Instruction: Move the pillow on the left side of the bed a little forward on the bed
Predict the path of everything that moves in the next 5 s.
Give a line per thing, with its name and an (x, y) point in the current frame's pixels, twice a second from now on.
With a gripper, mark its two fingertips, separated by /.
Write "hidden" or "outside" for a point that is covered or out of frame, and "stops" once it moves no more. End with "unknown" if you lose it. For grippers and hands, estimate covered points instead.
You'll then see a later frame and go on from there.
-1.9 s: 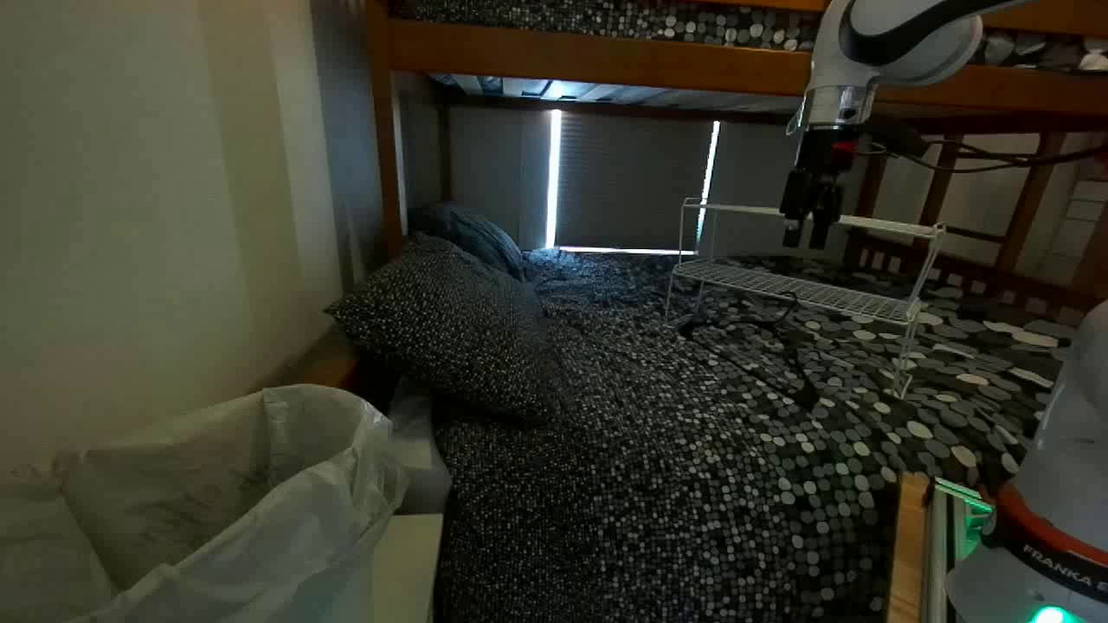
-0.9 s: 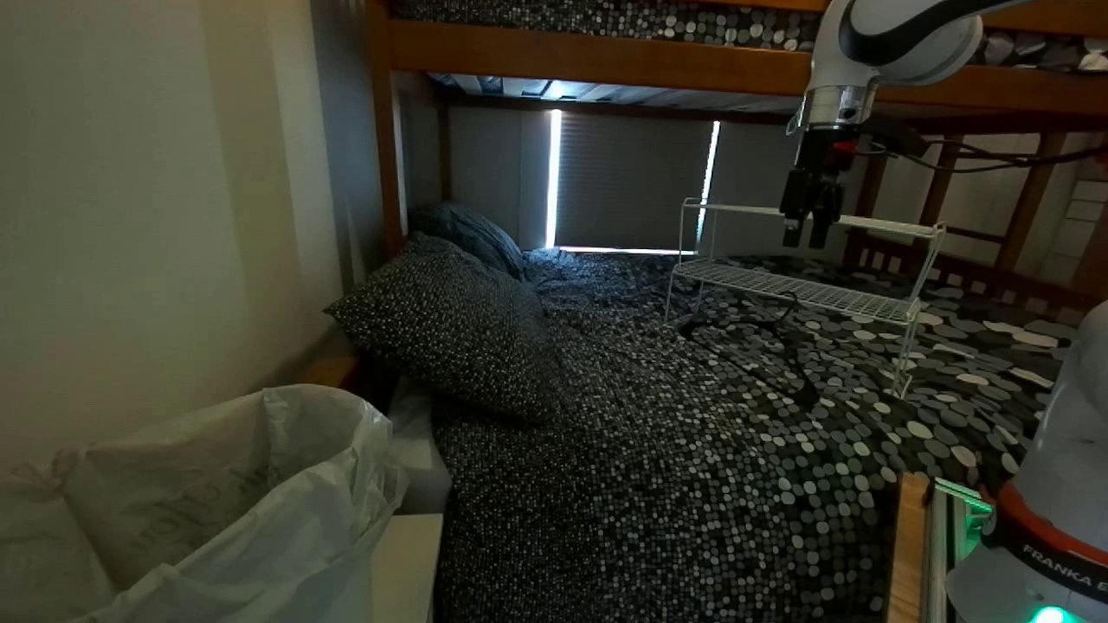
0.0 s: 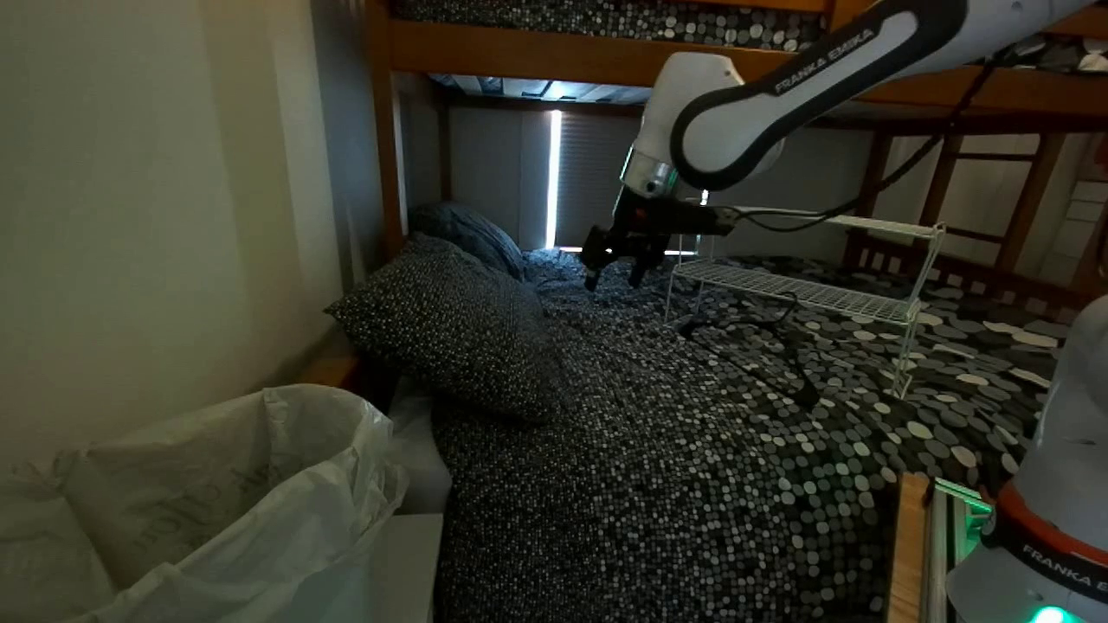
dark dotted pillow: (455, 329) (455, 329) (455, 329) (455, 329) (455, 329) (455, 332) (458, 331) (464, 315) (470, 294) (495, 247) (530, 246)
gripper: (632, 285)/(592, 289) (555, 278)/(514, 281) (550, 276)/(509, 279) (522, 284)/(477, 282) (475, 304)/(429, 300) (466, 325)/(424, 322) (452, 330)/(435, 329) (453, 324)/(451, 324) (466, 264)/(463, 265) (512, 193)/(510, 194) (571, 187)/(569, 188)

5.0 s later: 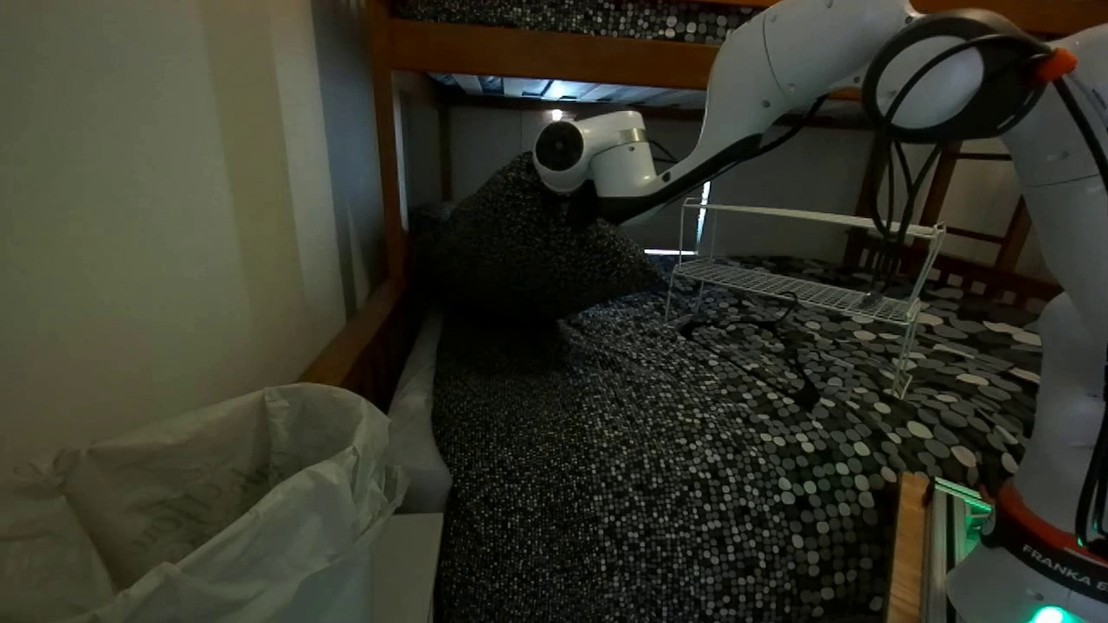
dark dotted pillow: (530, 246) (574, 272) (571, 299) (565, 326) (559, 350) (559, 350) (559, 350) (560, 350) (562, 352) (561, 340) (564, 302)
gripper: (571, 187)/(569, 188) (663, 222)/(661, 223) (748, 175)/(747, 177) (726, 222)/(722, 227) (660, 267)/(638, 287) (600, 304)/(562, 319) (553, 321)/(514, 332) (536, 335)/(506, 357) (530, 342)/(515, 360) (533, 337)/(529, 341) (543, 257)/(539, 260)

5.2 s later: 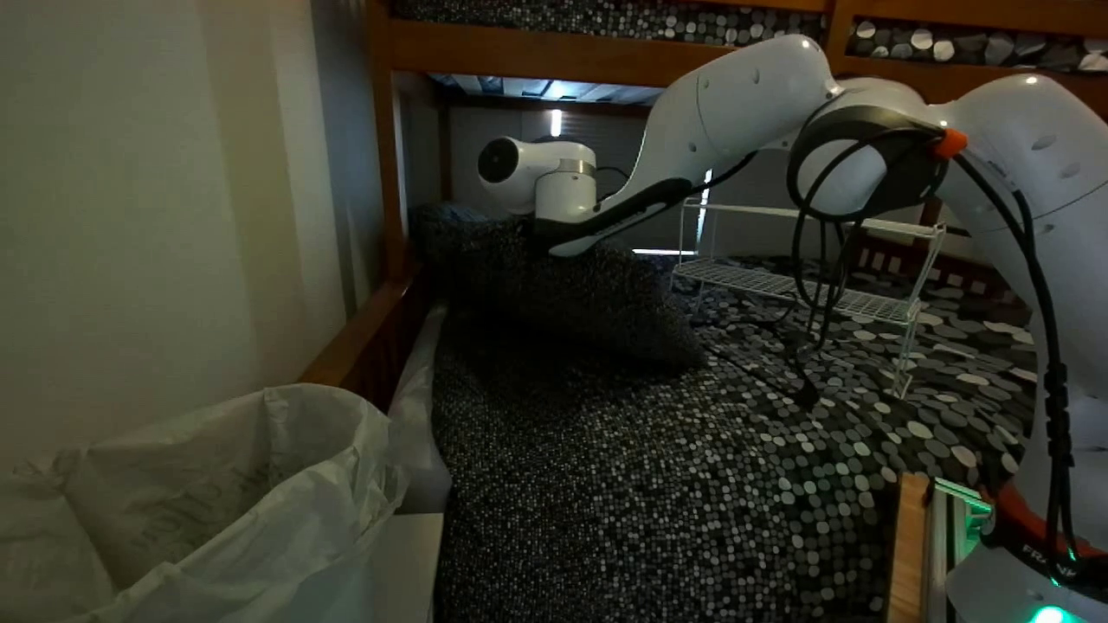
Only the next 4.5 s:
dark dotted pillow: (564, 287) (582, 245) (625, 197) (636, 233) (647, 269) (655, 300) (649, 312) (644, 320) (640, 330) (637, 332)
gripper: (553, 222)/(550, 225) (578, 161)/(575, 164) (615, 115)/(612, 118) (650, 145)/(647, 148) (656, 199)/(653, 202) (645, 247)/(643, 250) (639, 278)/(636, 280) (639, 290)/(623, 295) (607, 295)/(570, 296) (543, 306)/(500, 304)

